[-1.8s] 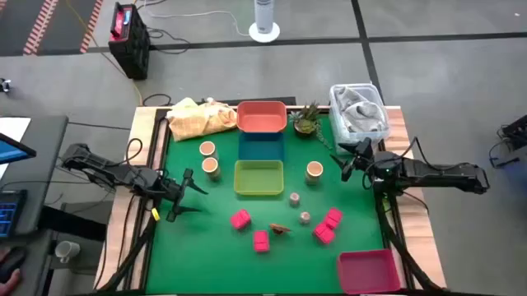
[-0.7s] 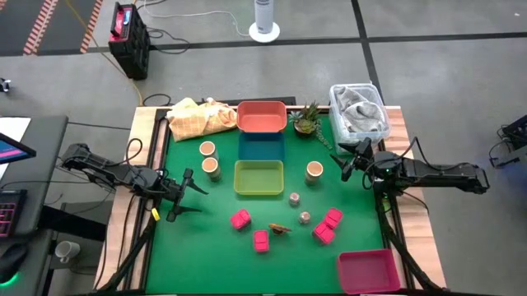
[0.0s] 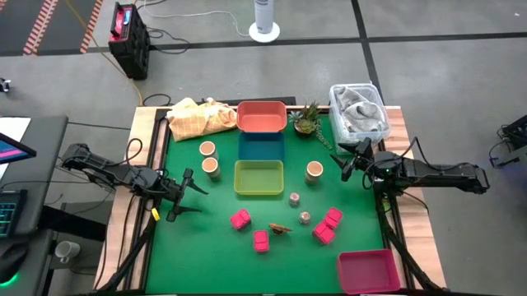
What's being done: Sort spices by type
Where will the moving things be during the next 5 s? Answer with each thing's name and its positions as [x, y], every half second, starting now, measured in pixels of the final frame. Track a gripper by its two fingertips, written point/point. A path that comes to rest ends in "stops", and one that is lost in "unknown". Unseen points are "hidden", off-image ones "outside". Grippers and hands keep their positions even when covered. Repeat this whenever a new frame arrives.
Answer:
robot's left gripper: [208, 196]/[202, 211] [208, 196]/[202, 211] [208, 194]/[203, 208] [209, 183]/[208, 195] [208, 173]/[207, 186] [206, 162]/[207, 177] stops
robot's right gripper: [330, 153]/[338, 143] [330, 153]/[338, 143] [330, 149]/[338, 139] [326, 161]/[330, 148] [311, 166]/[315, 150] [309, 172]/[312, 152] [311, 178]/[313, 159] [313, 172]/[321, 155] [316, 173]/[330, 160] [310, 172]/[324, 160] [311, 178]/[325, 166]

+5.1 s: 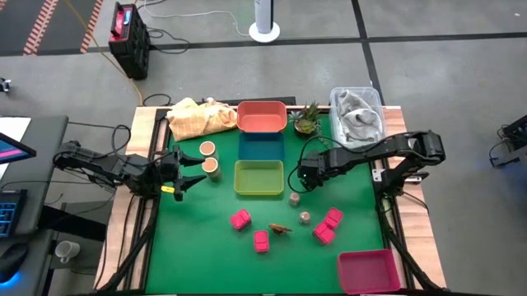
tall spice jar with tan lid: hidden hidden hidden hidden [277, 147] [275, 150] [271, 156] [268, 159] [266, 161] [264, 162] [258, 167]
robot's left gripper: [206, 162]/[208, 176] [206, 163]/[208, 177] [207, 166]/[207, 181] [216, 158]/[220, 172] [236, 159]/[240, 172] [244, 148]/[249, 165] [260, 149]/[266, 167] [260, 150]/[265, 167] [260, 156]/[264, 168] [258, 159]/[261, 171] [250, 162]/[252, 177]
robot's right gripper: [311, 178]/[325, 166] [314, 179]/[325, 169] [317, 185]/[323, 173] [309, 171]/[311, 156] [290, 155]/[291, 140] [280, 158]/[280, 143] [278, 164]/[277, 149] [276, 166]/[275, 151] [274, 167]/[272, 151] [272, 175]/[271, 153] [271, 173]/[271, 149]

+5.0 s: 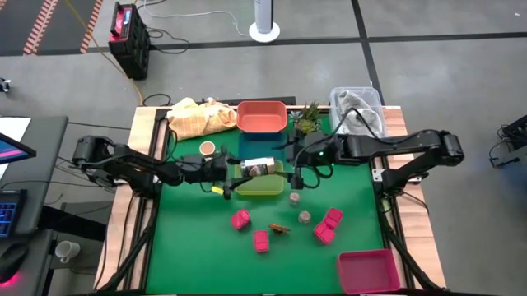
tall spice jar with tan lid: [258, 167] [256, 169] [254, 171] [255, 177] [259, 180] [258, 182] [257, 185] [257, 185] [259, 183] [263, 170] [268, 157]
robot's left gripper: [250, 162]/[252, 177] [248, 163]/[251, 179] [247, 164]/[250, 181] [247, 163]/[250, 182] [245, 162]/[249, 179] [229, 165]/[234, 181] [225, 167]/[230, 183] [225, 166]/[230, 182] [220, 164]/[225, 181] [221, 163]/[227, 177] [219, 160]/[226, 175]
robot's right gripper: [271, 173]/[271, 149] [267, 179]/[266, 155] [262, 179]/[261, 156] [261, 175]/[260, 161] [265, 173]/[264, 165] [263, 187]/[262, 171] [264, 192]/[263, 176] [265, 195]/[264, 180] [269, 189]/[268, 176] [273, 171]/[268, 157] [273, 158]/[262, 150]

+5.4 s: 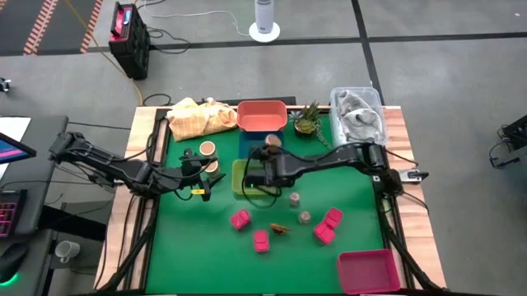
tall spice jar with tan lid: [272, 146] [276, 135] [273, 133] [267, 133] [259, 146] [256, 153] [255, 156] hidden hidden hidden hidden
robot's left gripper: [218, 160]/[225, 174] [216, 161]/[223, 174] [216, 160]/[223, 174] [215, 152]/[224, 165] [227, 144]/[233, 157] [239, 154]/[242, 172] [243, 153]/[247, 171] [234, 154]/[236, 173] [230, 159]/[235, 180] [227, 161]/[232, 180] [227, 163]/[232, 183]
robot's right gripper: [277, 144]/[264, 139] [285, 130]/[270, 128] [284, 130]/[269, 128] [277, 127]/[263, 123] [266, 141]/[251, 140] [263, 150]/[248, 149] [263, 153]/[248, 152] [281, 148]/[268, 142] [299, 158]/[291, 145] [311, 163]/[303, 151] [311, 167]/[307, 153]

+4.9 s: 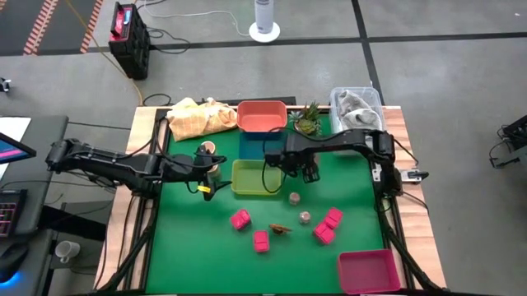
small shaker with metal lid: [294, 199] [294, 199] [294, 199] [294, 199] [294, 199] hidden hidden [284, 197] stops
robot's right gripper: [313, 165]/[309, 152] [307, 174]/[305, 160] [310, 178]/[310, 162] [308, 173]/[310, 155] [296, 199]/[291, 179] [298, 205]/[293, 190] [297, 204]/[293, 190] [295, 197]/[293, 193] [302, 198]/[300, 189] [313, 206]/[313, 192] [335, 216]/[333, 200]

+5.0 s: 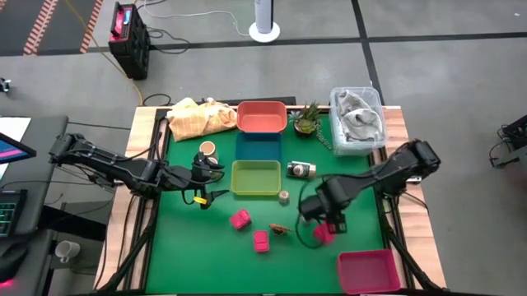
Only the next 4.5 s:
robot's left gripper: [225, 168]/[229, 190] [225, 168]/[229, 190] [225, 168]/[229, 190] [225, 168]/[229, 190] [226, 167]/[230, 188] [227, 169]/[231, 190] [226, 178]/[228, 200] [225, 178]/[228, 200] [225, 182]/[226, 204] [224, 183]/[226, 204]
robot's right gripper: [335, 216]/[333, 200] [343, 220]/[337, 199] [341, 220]/[329, 202] [336, 221]/[327, 209] [328, 198]/[321, 187] [294, 161]/[288, 151] [273, 142]/[264, 134] [272, 144]/[262, 137] [272, 144]/[261, 141] [273, 146]/[258, 141]

